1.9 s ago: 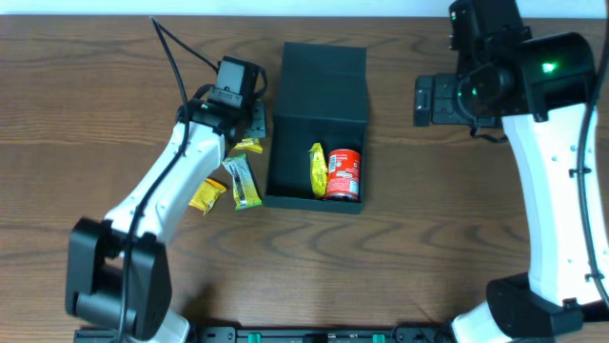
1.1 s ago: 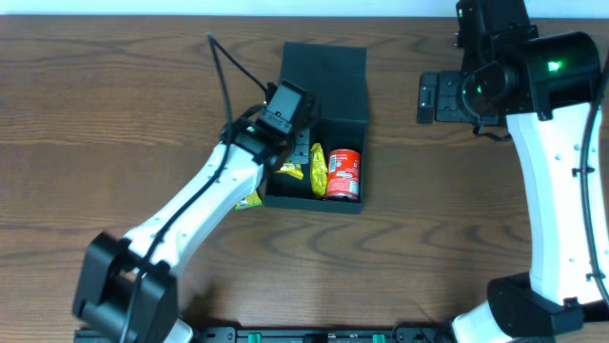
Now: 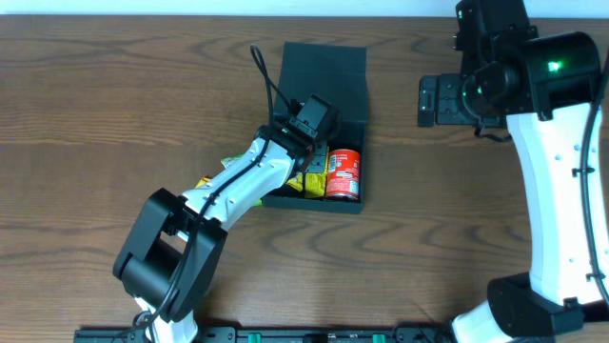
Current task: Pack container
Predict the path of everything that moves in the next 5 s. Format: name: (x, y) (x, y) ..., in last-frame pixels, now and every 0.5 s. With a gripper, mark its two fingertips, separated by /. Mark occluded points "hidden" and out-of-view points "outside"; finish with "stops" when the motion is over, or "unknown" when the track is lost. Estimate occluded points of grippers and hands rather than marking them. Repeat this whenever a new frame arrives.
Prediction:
green and yellow snack bar: (242, 181) (242, 181) (242, 181) hidden (242, 181) (242, 181) (244, 181) (245, 181) (245, 178) (246, 171) (249, 161)
left gripper: (287, 162)/(319, 171) (251, 158)/(283, 170) (236, 168)/(269, 181) (233, 179)/(267, 190) (226, 177)/(259, 186) (229, 177)/(261, 185) (232, 177)/(258, 183) (235, 177)/(255, 182) (235, 175)/(254, 179) (236, 169)/(255, 173) (239, 161)/(259, 165)

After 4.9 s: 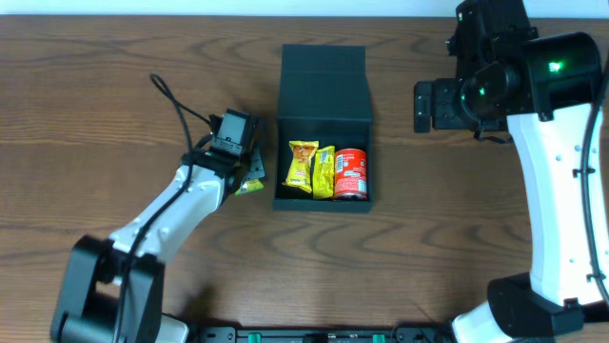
green and yellow snack bar: (246, 166) (258, 151) (294, 153) (305, 165) (310, 172) stops
left gripper: (237, 165)/(256, 169) (248, 153)/(268, 157) (284, 159)/(303, 164) (296, 166)/(315, 171) (300, 171)/(318, 176) (261, 189)/(283, 198) (226, 202)/(252, 214) (205, 194)/(236, 206) (188, 187)/(224, 200) (190, 187)/(222, 200) (195, 190)/(218, 198)

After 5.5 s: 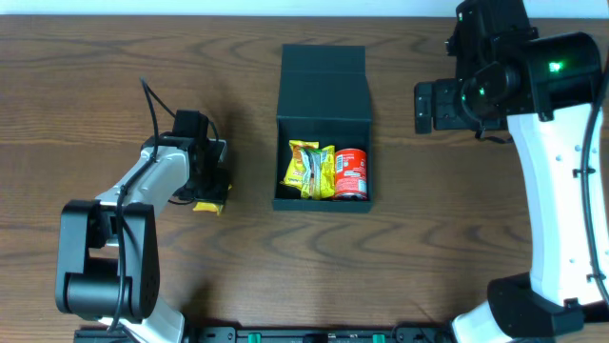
small yellow snack packet: (212, 196) (230, 191) (245, 152) hidden hidden hidden hidden hidden (290, 173) stops
left gripper: (202, 191)/(223, 196) (221, 184)/(241, 189) (236, 147)/(255, 151) (256, 153)/(276, 159) (276, 160)/(296, 167) (283, 166)/(304, 173) (266, 151)/(288, 157) (239, 123)/(261, 126) (212, 95)/(234, 94) (219, 89)/(231, 85) (240, 94)/(245, 90)
right gripper: (423, 109)/(465, 109) (423, 109)/(465, 109) (423, 109)/(465, 109) (423, 109)/(465, 109) (423, 109)/(465, 109) (423, 109)/(465, 109) (431, 103)/(468, 104) (444, 92)/(473, 95) (456, 82)/(479, 87) (440, 79)/(452, 84) (409, 88)/(414, 92)

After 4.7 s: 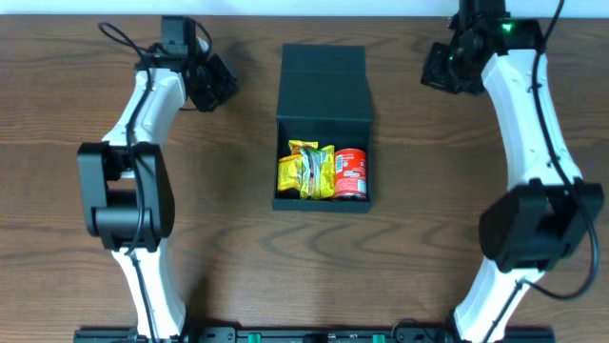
dark green box with hinged lid: (324, 130) (324, 130) (324, 130) (324, 130) (323, 128) (322, 118) (326, 102) (328, 98) (329, 97) (329, 99) (328, 117)
left gripper: (231, 92)/(237, 88) (246, 95)/(250, 91) (275, 99)/(278, 95) (277, 99)/(280, 95) (277, 97)/(280, 93) (277, 86)/(280, 82) (283, 73)/(285, 69) (289, 67)/(290, 63) stops
right gripper: (426, 80)/(433, 85) (398, 93)/(402, 97) (385, 96)/(388, 99) (376, 101)/(379, 104) (369, 97)/(371, 101) (368, 89)/(369, 93) (368, 84)/(370, 87) (363, 80)/(364, 84) (361, 78)/(362, 82) (359, 77)/(360, 81) (354, 78)/(355, 82)

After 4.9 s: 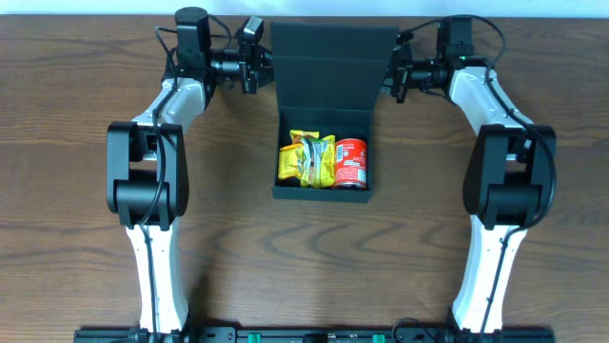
dark green box with hinged lid: (329, 108) (324, 154) (324, 154) (324, 154) (324, 154) (324, 154) (324, 154) (323, 155) (321, 154) (323, 149) (324, 146)
left gripper: (292, 68)/(292, 64) (293, 68)/(293, 64) (303, 41)/(303, 37) (295, 22)/(296, 18) (254, 82)/(259, 78) (217, 138)/(222, 139) (230, 164)/(236, 165) (251, 159)/(256, 160) (269, 163)/(274, 164) (272, 160)/(276, 161) (273, 158)/(278, 159)
right gripper: (356, 78)/(357, 82) (345, 76)/(346, 80) (353, 54)/(354, 58) (389, 70)/(390, 75) (434, 122)/(437, 127) (430, 155)/(435, 159) (407, 176)/(411, 179) (382, 176)/(385, 179) (364, 171)/(367, 175) (367, 163)/(370, 166) (367, 157)/(370, 161)

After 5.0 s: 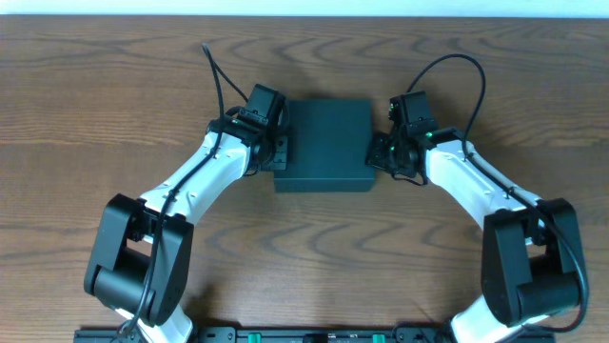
left gripper: (273, 158)/(278, 159) (265, 156)/(269, 157) (236, 98)/(242, 99) (184, 125)/(201, 125) (84, 228)/(151, 244) outside (119, 195)/(203, 191) (147, 181)/(219, 180) (160, 181)/(217, 171) (160, 196)/(211, 180) (166, 212)/(214, 196)
right gripper: (367, 157)/(370, 161) (364, 158)/(366, 162) (412, 105)/(417, 109) (460, 141)/(470, 145) (503, 229)/(528, 227) (477, 300)/(533, 291) (439, 255)/(506, 244) (420, 184)/(478, 176) (410, 179)/(461, 177) (408, 191)/(457, 190) (410, 197)/(459, 198)

